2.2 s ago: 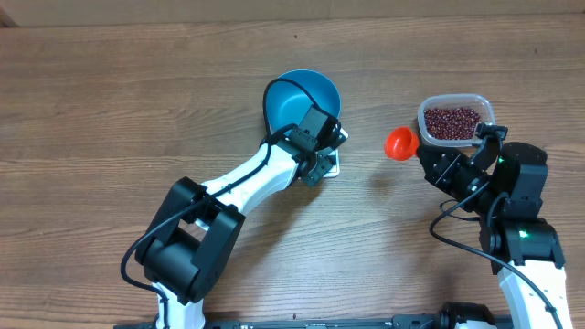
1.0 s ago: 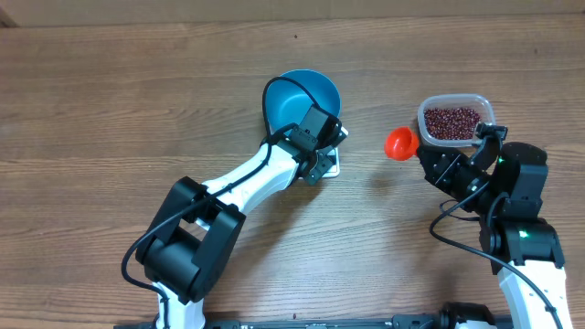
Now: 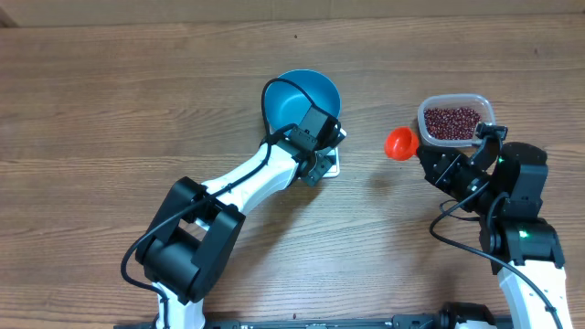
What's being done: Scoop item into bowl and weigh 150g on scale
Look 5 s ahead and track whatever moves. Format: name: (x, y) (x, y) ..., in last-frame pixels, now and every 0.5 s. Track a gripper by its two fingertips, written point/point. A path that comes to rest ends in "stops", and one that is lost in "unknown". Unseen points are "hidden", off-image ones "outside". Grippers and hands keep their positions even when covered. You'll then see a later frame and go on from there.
red measuring scoop: (405, 145) (405, 145) (405, 145) (405, 145) (405, 145) (405, 145) (405, 145) (417, 139) (439, 129) (467, 117) (496, 105)
robot's left gripper: (310, 161)/(310, 161) (311, 160)/(311, 160) (317, 165)/(318, 165) (268, 134)/(307, 161) (250, 129)/(294, 157) stops
robot's right gripper: (420, 150)/(420, 150) (420, 150)/(420, 150) (420, 150)/(420, 150) (420, 150)/(420, 150) (420, 150)/(420, 150) (420, 150)/(420, 150) (420, 150)/(420, 150) (423, 152)/(423, 152) (456, 118)/(456, 118) (475, 123)/(475, 123) (495, 110)/(495, 110)

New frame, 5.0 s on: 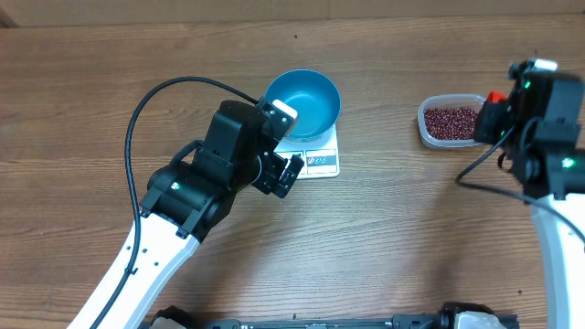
red measuring scoop: (496, 105) (493, 115) (488, 120) (482, 123) (476, 126) (470, 126) (464, 126) (457, 124) (451, 123) stops
robot's right gripper: (495, 110)/(495, 110) (497, 112)/(497, 112) (494, 106)/(494, 106) (484, 105)/(484, 105) (477, 115)/(477, 115) (472, 117)/(472, 117) (462, 122)/(462, 122) (453, 124)/(453, 124) (452, 123)/(452, 123) (445, 124)/(445, 124) (457, 130)/(457, 130)

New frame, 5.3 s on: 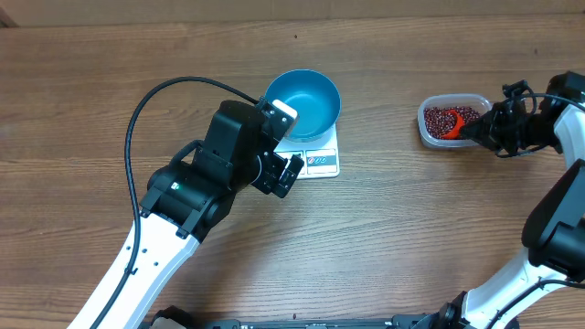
red measuring scoop: (451, 124) (450, 123) (458, 120) (452, 110) (432, 100) (382, 93) (342, 87) (330, 89) (318, 90) (309, 88) (306, 84)
robot's right gripper: (461, 131)/(461, 131) (462, 130)/(462, 130) (474, 129)/(474, 129) (472, 121)/(472, 121) (448, 112)/(448, 112) (398, 102)/(398, 102) (357, 94)/(357, 94) (328, 99)/(328, 99) (325, 99)/(325, 99) (327, 98)/(327, 98) (320, 96)/(320, 96)

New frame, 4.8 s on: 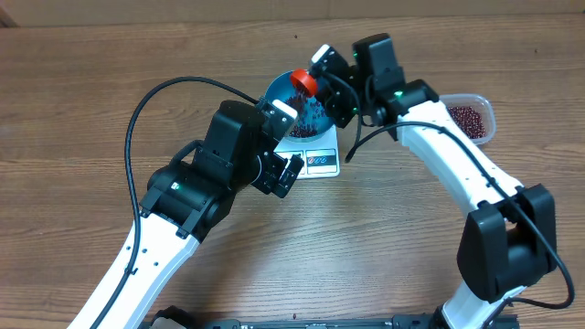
red measuring scoop: (306, 84) hidden hidden hidden hidden hidden hidden hidden (446, 122) stops
robot's right gripper: (320, 96)/(320, 96) (324, 90)/(324, 90) (406, 81)/(406, 81) (466, 103)/(466, 103) (463, 123)/(463, 123) (468, 132)/(468, 132) (450, 134)/(450, 134) (452, 134)/(452, 134) (442, 136)/(442, 136) (445, 136)/(445, 136) (447, 135)/(447, 135)

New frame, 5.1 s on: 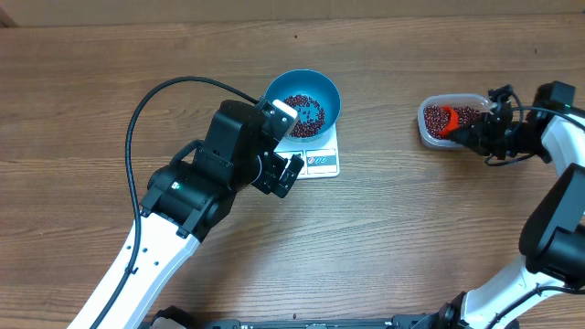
red measuring scoop: (448, 122) (452, 123) (457, 117) (462, 110) (427, 101) (375, 95) (336, 89) (321, 87) (323, 95) (315, 98) (318, 94)
robot's right gripper: (451, 135)/(451, 135) (461, 137)/(461, 137) (467, 133)/(467, 133) (476, 127)/(476, 127) (439, 116)/(439, 116) (390, 117)/(390, 117) (354, 107)/(354, 107) (334, 99)/(334, 99) (335, 112)/(335, 112) (331, 113)/(331, 113) (328, 114)/(328, 114)

